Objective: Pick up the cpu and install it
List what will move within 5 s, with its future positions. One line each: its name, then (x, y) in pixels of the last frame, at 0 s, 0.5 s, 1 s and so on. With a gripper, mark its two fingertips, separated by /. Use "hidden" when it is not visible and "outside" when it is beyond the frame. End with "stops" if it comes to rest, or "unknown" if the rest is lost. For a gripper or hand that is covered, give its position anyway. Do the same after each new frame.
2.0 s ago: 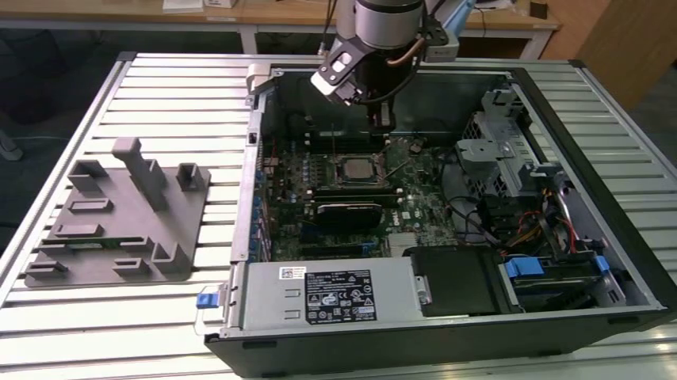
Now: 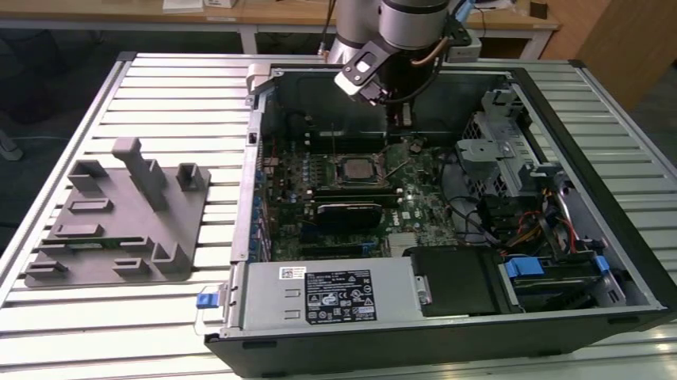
gripper: (392, 142)/(392, 142) (398, 142)/(398, 142) (403, 142)/(403, 142) (408, 142)/(408, 142) (412, 143)/(412, 142) (416, 143)/(416, 143) (418, 144)/(418, 144) (418, 147)/(418, 146) stops

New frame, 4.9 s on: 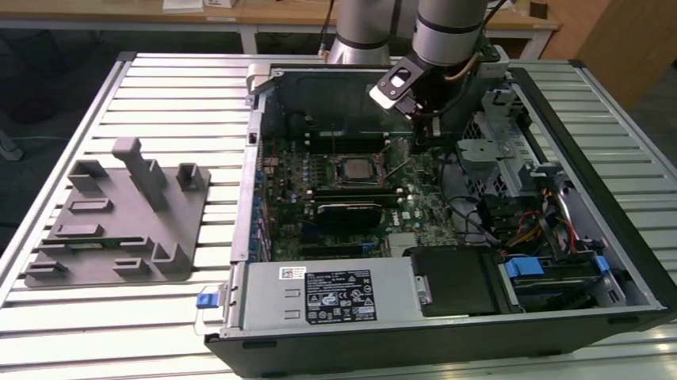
metal CPU socket lever: (397, 170) (397, 170) (394, 169) (389, 167) (388, 167) (386, 166) (384, 166) stops
gripper: (417, 150)/(417, 150) (415, 150)/(415, 150) (409, 150)/(408, 150) (400, 150)/(400, 150) (393, 150)/(393, 150) (388, 150)/(388, 150) (385, 150)/(385, 150) stops

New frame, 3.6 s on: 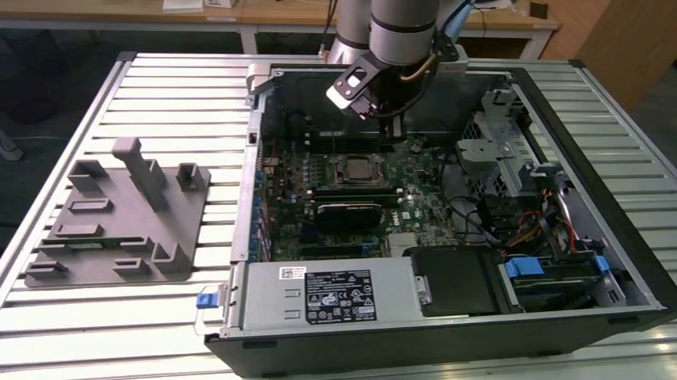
gripper: (384, 150)/(384, 150) (382, 151)/(382, 151) (381, 152)/(381, 152) (381, 153)/(381, 153) (380, 154)/(380, 153) (377, 155)/(377, 155) (377, 155)/(377, 155) (373, 155)/(373, 155) (371, 156)/(371, 155) (368, 156)/(368, 156) (365, 157)/(365, 157)

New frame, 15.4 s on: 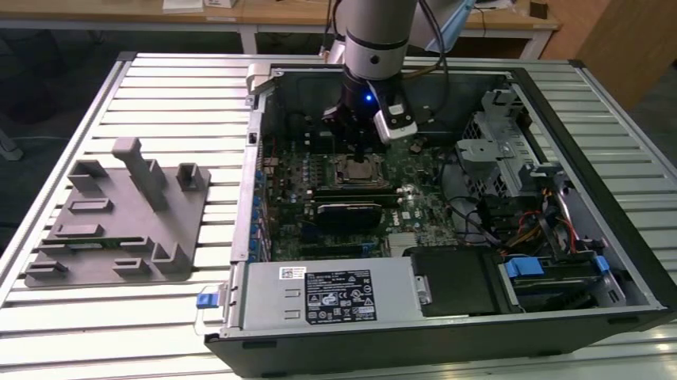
gripper: (358, 159)/(358, 159) (358, 161)/(357, 161) (355, 162)/(354, 162) (352, 164)/(352, 163) (348, 165)/(347, 165) (346, 166)/(345, 166) stops

